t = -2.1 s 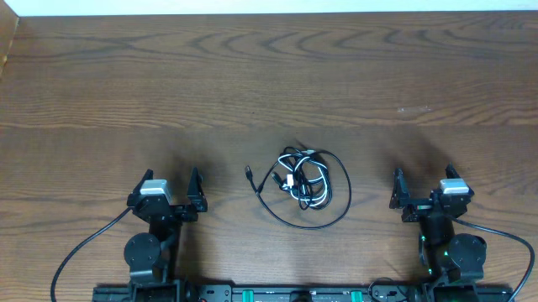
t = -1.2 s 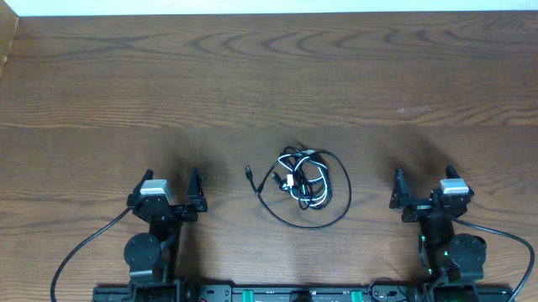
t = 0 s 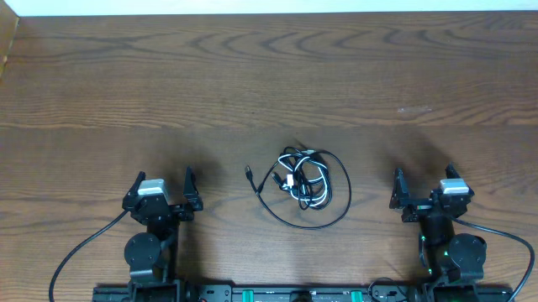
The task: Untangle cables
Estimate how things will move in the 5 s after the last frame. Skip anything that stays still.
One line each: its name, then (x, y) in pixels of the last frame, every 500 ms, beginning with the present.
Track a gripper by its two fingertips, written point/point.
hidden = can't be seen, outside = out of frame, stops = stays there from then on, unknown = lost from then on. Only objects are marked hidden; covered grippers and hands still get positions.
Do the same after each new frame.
robot's left gripper: (148, 172)/(190, 169) (146, 167)/(188, 163) (158, 145)/(199, 143) (200, 156)/(232, 161) (185, 151)/(219, 144) (195, 151)/(235, 145) (247, 156)/(290, 168) (270, 156)/(302, 181) (278, 138)/(308, 165) (282, 145)/(312, 171) (281, 148)/(311, 174)

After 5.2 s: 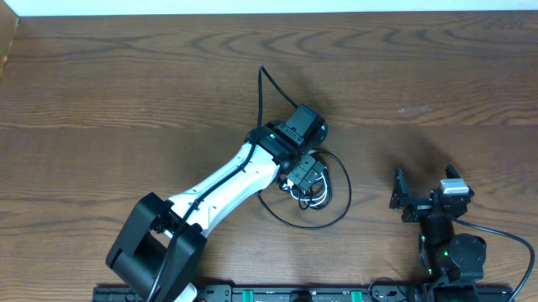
black cable: (304, 185) (304, 185) (304, 185) (304, 185) (307, 182) (307, 146) (297, 139) (291, 143) stops
white cable: (306, 178) (305, 178) (304, 178) (304, 178) (309, 174) (312, 134) (299, 131) (292, 139) stops
robot's left gripper: (281, 149)/(312, 173) (294, 157)/(301, 162) (295, 147)/(297, 148) (287, 135)/(315, 164) (297, 150)/(307, 162) (285, 135)/(287, 135) (269, 138)/(271, 136) (265, 168)/(290, 150) (265, 111)/(306, 119) (219, 133)/(259, 129) (210, 159)/(240, 134)

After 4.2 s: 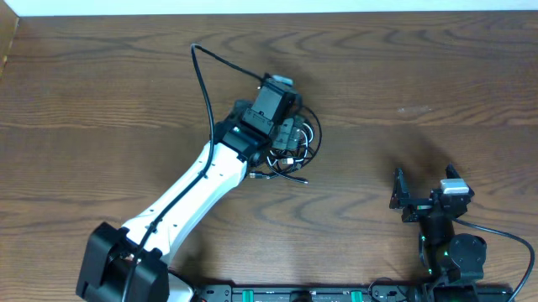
black cable: (289, 146) (289, 146) (289, 146) (294, 141) (305, 128) (310, 124) (308, 128) (308, 128) (311, 130) (321, 137) (332, 148)
white cable: (292, 143) (292, 143) (292, 143) (295, 136) (302, 117) (303, 115) (302, 121) (302, 121) (304, 123) (314, 132) (329, 142)
robot's left gripper: (253, 111)/(293, 123) (217, 150)/(255, 136) (232, 152)/(262, 132) (269, 151)/(294, 148) (283, 126)/(284, 126) (281, 125)/(283, 125) (280, 128)/(282, 128) (280, 128)/(282, 128) (280, 128)/(282, 128) (291, 135)/(293, 135) (307, 140)/(308, 141)
robot's right gripper: (397, 169)/(444, 166) (397, 169)/(444, 166) (397, 169)/(444, 166) (397, 169)/(444, 166) (397, 169)/(444, 166) (397, 169)/(444, 166) (406, 162)/(422, 173) (385, 171)/(407, 178) (365, 167)/(387, 166) (353, 165)/(371, 163) (338, 152)/(353, 151)

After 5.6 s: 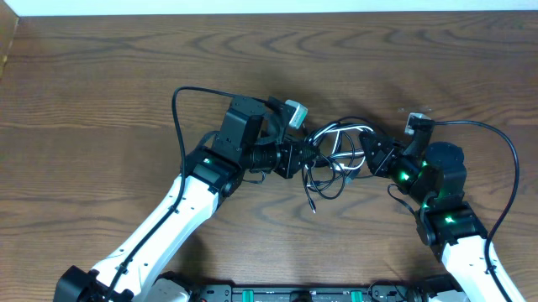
black cable: (335, 159) (339, 150) (353, 142) (353, 142) (355, 141) (357, 142) (357, 150) (345, 165) (338, 174) (340, 183) (345, 163)
white cable: (339, 149) (343, 140) (357, 130) (357, 130) (358, 130) (360, 133) (359, 141) (348, 154) (342, 163) (347, 181) (347, 155)
robot's left gripper: (317, 150)/(319, 151) (282, 125)/(289, 127) (274, 104)/(281, 105) (293, 119)/(305, 123) (316, 114)/(340, 121) (329, 125)/(347, 131) (336, 133)/(338, 133) (324, 146)/(326, 147) (320, 149)/(322, 150) (321, 167)/(323, 168) (286, 152)/(287, 152)
robot's right gripper: (362, 134)/(367, 136) (367, 133)/(370, 134) (365, 144)/(368, 145) (363, 132)/(382, 138) (383, 125)/(411, 138) (378, 136)/(407, 149) (377, 144)/(405, 158) (366, 147)/(398, 153) (348, 157)/(377, 149) (349, 153)/(349, 153) (360, 133)/(360, 133)

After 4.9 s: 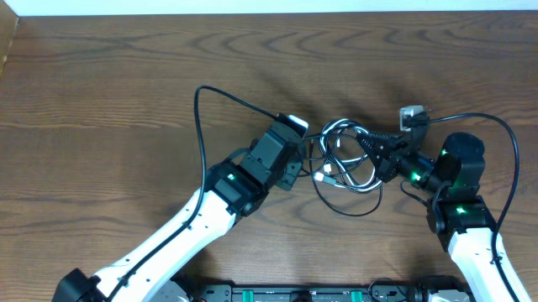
black cable: (345, 164) (346, 157) (317, 155) (288, 152) (274, 151) (282, 153) (288, 156) (286, 169) (293, 171) (299, 170) (308, 179)
white cable: (347, 156) (348, 150) (322, 151) (297, 152) (284, 153) (291, 153) (296, 154) (297, 159) (293, 159) (291, 163) (301, 165)
robot's left gripper: (287, 152)/(289, 153) (284, 144)/(285, 145) (253, 117)/(271, 117) (250, 147)/(287, 138) (262, 153)/(278, 144) (271, 151)/(273, 150) (287, 128)/(288, 127) (293, 126)/(294, 125) (303, 130)/(304, 130) (306, 135)/(310, 134) (310, 132)/(311, 132)
robot's right gripper: (360, 135)/(360, 135) (362, 130)/(362, 130) (364, 149)/(367, 149) (359, 148)/(372, 150) (360, 151)/(373, 153) (361, 160)/(371, 162) (352, 162)/(359, 163) (327, 169)/(337, 174) (301, 153)/(305, 154) (308, 144)/(308, 144) (319, 153)/(332, 153)

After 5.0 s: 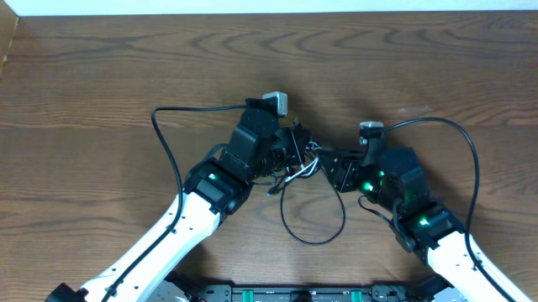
black cable: (308, 179) (308, 165) (311, 165) (317, 165) (321, 165) (320, 165) (315, 166) (329, 157) (341, 166) (345, 180) (348, 184)
white cable: (301, 165) (302, 152) (300, 152) (309, 153) (316, 152) (315, 151) (317, 143) (334, 131) (335, 140) (332, 156) (339, 158)
robot's left gripper: (310, 132)/(311, 132) (298, 115)/(299, 114) (296, 117)/(297, 117) (305, 116)/(306, 115) (314, 111)/(315, 110) (316, 110)/(317, 110) (321, 111)/(322, 110) (321, 119)/(322, 119) (280, 148)/(292, 142) (255, 141)/(268, 133) (241, 128)/(270, 110)
robot's right gripper: (319, 153)/(332, 153) (315, 159)/(330, 160) (333, 150)/(348, 147) (339, 157)/(355, 157) (338, 158)/(354, 159) (325, 157)/(340, 155) (309, 149)/(322, 146) (333, 134)/(333, 134) (352, 142)/(352, 142) (356, 152)/(356, 152) (363, 152)/(363, 152)

